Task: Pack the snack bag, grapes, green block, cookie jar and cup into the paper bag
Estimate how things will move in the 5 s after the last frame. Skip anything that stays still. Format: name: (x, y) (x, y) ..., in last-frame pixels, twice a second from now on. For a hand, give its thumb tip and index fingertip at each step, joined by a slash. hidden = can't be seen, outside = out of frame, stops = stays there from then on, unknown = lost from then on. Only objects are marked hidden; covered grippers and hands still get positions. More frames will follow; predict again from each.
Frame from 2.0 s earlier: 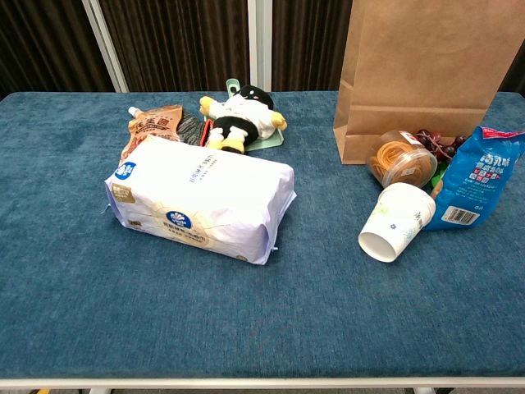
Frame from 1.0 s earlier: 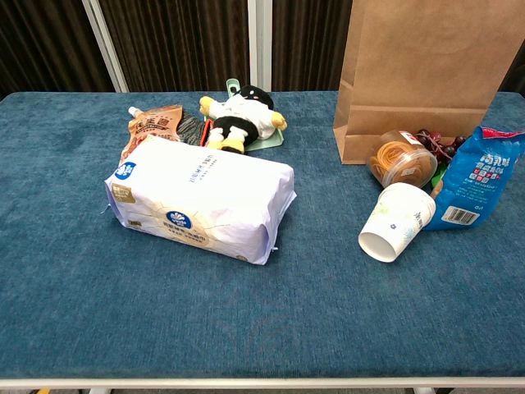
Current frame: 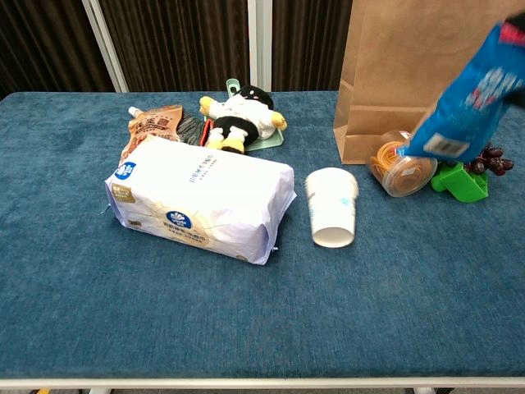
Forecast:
bunch of purple grapes: (463, 152) (463, 152) (463, 152) (463, 152) (463, 152) (463, 152) (463, 152) (463, 152) (460, 154) (449, 165) (440, 167)
green toy block: (461, 179) (461, 179) (461, 179) (461, 179) (461, 179) (461, 179) (461, 179) (461, 179) (458, 181) (446, 191) (442, 192)
clear cookie jar: (402, 163) (402, 163) (402, 163) (402, 163) (402, 163) (402, 163) (402, 163) (402, 163) (398, 164) (382, 169) (373, 170)
white paper cup: (332, 206) (322, 206) stops
black and silver robot hand: (500, 98)/(499, 33) outside outside outside outside outside outside (523, 168)/(500, 113) (499, 198)/(466, 138) (477, 204)/(447, 148) (453, 189)/(425, 142)

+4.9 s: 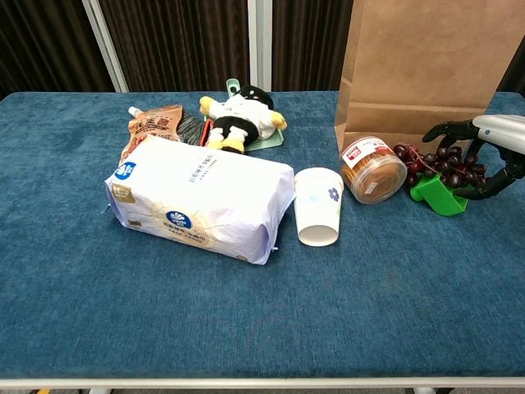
bunch of purple grapes: (440, 167) (441, 166) (452, 166) (464, 116) (488, 2) hidden hidden hidden hidden hidden hidden
green toy block: (441, 192) (445, 190) (453, 194) stops
clear cookie jar: (373, 170) (372, 170) (372, 170) (384, 168) (394, 165) stops
black and silver robot hand: (454, 192)/(423, 140) (452, 179)/(433, 149) (456, 165)/(451, 151) (464, 140)/(462, 123) outside outside outside outside outside outside (472, 216)/(441, 141)

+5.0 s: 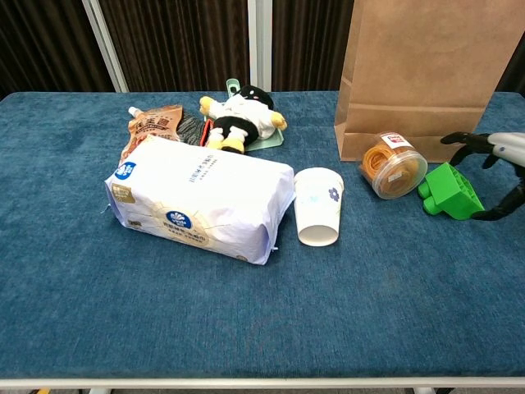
green toy block: (451, 192) (470, 99) hidden hidden hidden hidden hidden hidden hidden hidden hidden
black and silver robot hand: (472, 216)/(441, 141) (477, 133)/(449, 63) outside outside outside outside outside (463, 181)/(409, 111) (428, 187)/(376, 120) (398, 192)/(352, 132) (388, 181)/(358, 140)

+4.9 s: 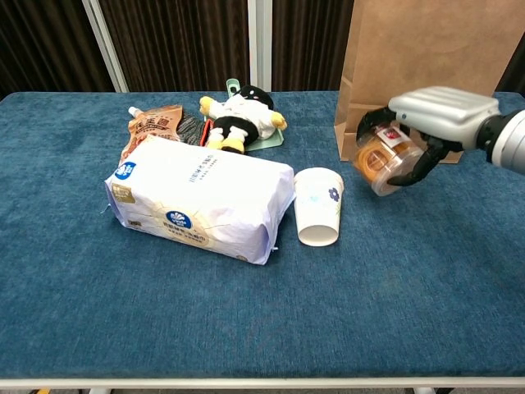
white paper cup: (318, 205) (318, 205) (318, 205) (318, 205) (318, 205) (318, 205) (318, 205) (318, 205) (318, 205) (315, 205) (308, 181)
lavender tissue pack: (201, 199) (201, 199) (201, 199) (201, 199) (201, 199) (201, 199) (201, 199) (201, 199) (201, 199) (201, 199) (189, 192)
black and silver robot hand: (388, 181)/(358, 140) outside outside outside outside outside outside (451, 184)/(390, 109) (364, 213)/(317, 147) (340, 209)/(311, 160) (323, 194)/(317, 155)

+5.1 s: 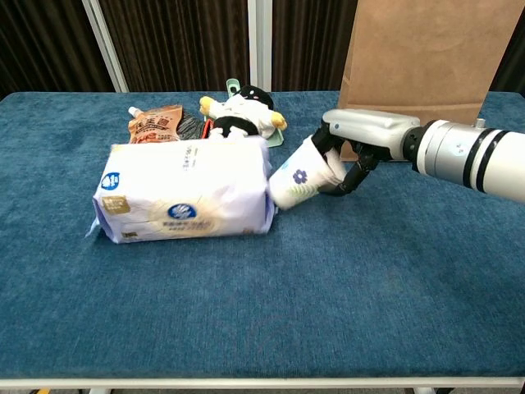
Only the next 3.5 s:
white paper cup: (306, 173) (350, 76) hidden hidden hidden hidden hidden hidden
black and silver robot hand: (320, 190)/(318, 151) (361, 109)/(372, 55) outside outside outside outside outside outside

